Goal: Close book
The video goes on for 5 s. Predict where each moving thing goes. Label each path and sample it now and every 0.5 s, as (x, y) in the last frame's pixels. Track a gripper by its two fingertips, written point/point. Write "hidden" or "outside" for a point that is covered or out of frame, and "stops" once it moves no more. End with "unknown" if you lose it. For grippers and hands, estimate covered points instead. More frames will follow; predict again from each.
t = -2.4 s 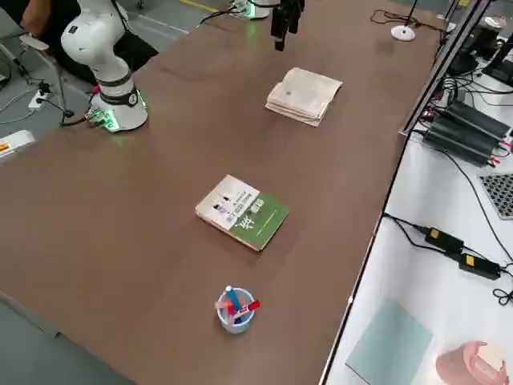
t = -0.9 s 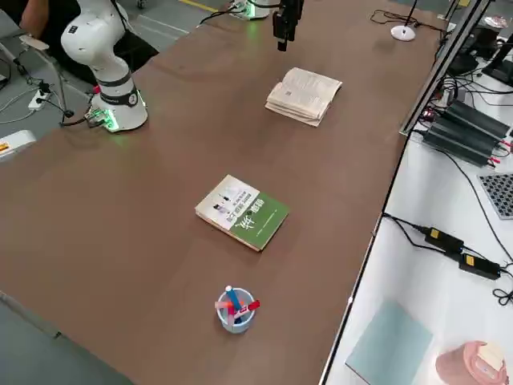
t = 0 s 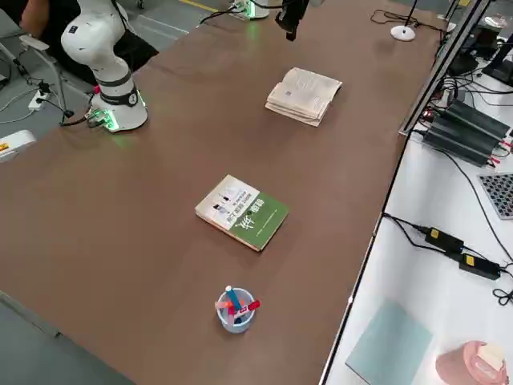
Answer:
robot's left gripper: outside outside (362, 4)/outside (359, 12)/(371, 8) (354, 22)/(366, 18) (352, 27)/(364, 23) (350, 30)/(362, 27) (348, 34)/(361, 30) (347, 36)/(360, 32) stops
robot's right gripper: (291, 38)/(291, 38) (298, 42)/(298, 41) (303, 53)/(303, 53) (308, 61)/(308, 60) (310, 71)/(311, 71) (308, 84)/(308, 84) (306, 93)/(306, 93) (303, 98)/(303, 98) (301, 101)/(301, 101) stops

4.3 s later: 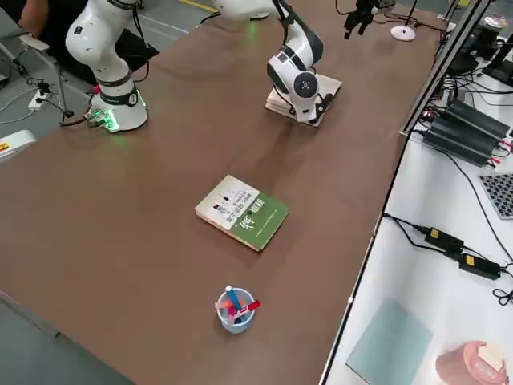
robot's left gripper: (347, 37)/(360, 34) (346, 39)/(358, 36) (345, 40)/(358, 37) (345, 43)/(357, 39) (342, 46)/(354, 43) (341, 49)/(354, 46) (340, 51)/(352, 48) (335, 55)/(348, 51) (331, 57)/(347, 55) (335, 64)/(353, 65) (333, 65)/(351, 68)

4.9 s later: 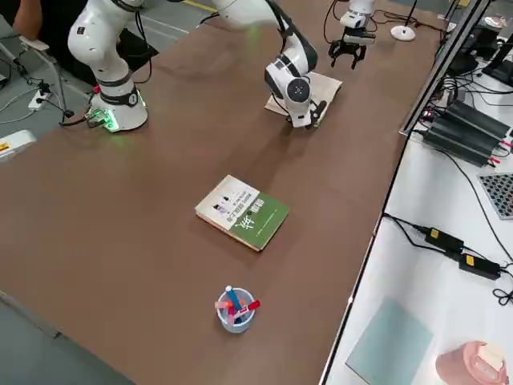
robot's left gripper: (334, 66)/(352, 67) (330, 66)/(348, 69) (329, 69)/(346, 74) (331, 70)/(347, 76) (331, 71)/(347, 77) (330, 75)/(345, 82) (331, 76)/(345, 83) (330, 77)/(344, 85) (331, 79)/(344, 87) (329, 82)/(341, 91) (330, 83)/(341, 92)

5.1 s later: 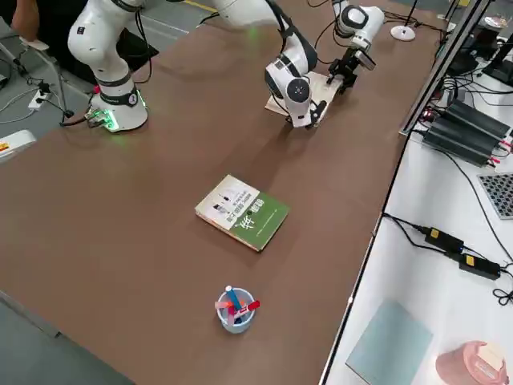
robot's left gripper: (330, 83)/(341, 91) (328, 81)/(338, 91) (328, 80)/(337, 90) (328, 78)/(336, 88) (328, 76)/(336, 86) (328, 73)/(335, 84) (329, 68)/(335, 79) (331, 64)/(336, 76) (331, 62)/(335, 74) (329, 61)/(332, 72) (328, 60)/(329, 70)

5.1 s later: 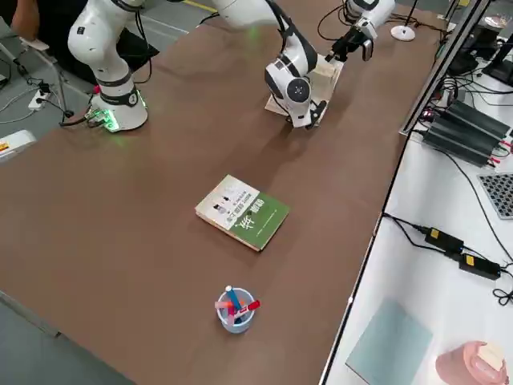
white paperback book: (304, 90) (303, 92) (302, 93) (299, 99) (297, 105) stops
robot's left gripper: (328, 60)/(329, 70) (325, 60)/(325, 69) (322, 60)/(321, 68) (323, 59)/(321, 67) (325, 55)/(325, 61) (330, 49)/(333, 53) (337, 43)/(343, 46) (348, 32)/(357, 33) (358, 13)/(370, 11) outside outside
robot's right gripper: (297, 112)/(297, 112) (297, 112)/(297, 112) (297, 112)/(297, 112) (297, 112)/(297, 112) (296, 113)/(296, 113) (300, 106)/(300, 106) (300, 106)/(300, 106) (302, 110)/(302, 110) (305, 119)/(305, 118) (300, 131)/(300, 131) (299, 144)/(299, 144)

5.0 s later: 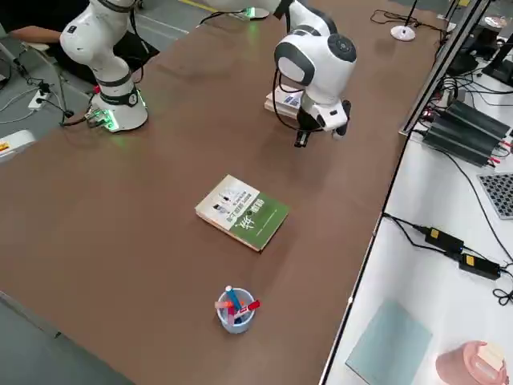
robot's right gripper: (299, 144)/(299, 144) (296, 154)/(298, 146) (297, 156)/(302, 139) (296, 143)/(303, 121) (284, 119)/(295, 99) (273, 76)/(286, 58) (263, 63)/(278, 45) (262, 57)/(278, 39) (263, 56)/(279, 38) stops

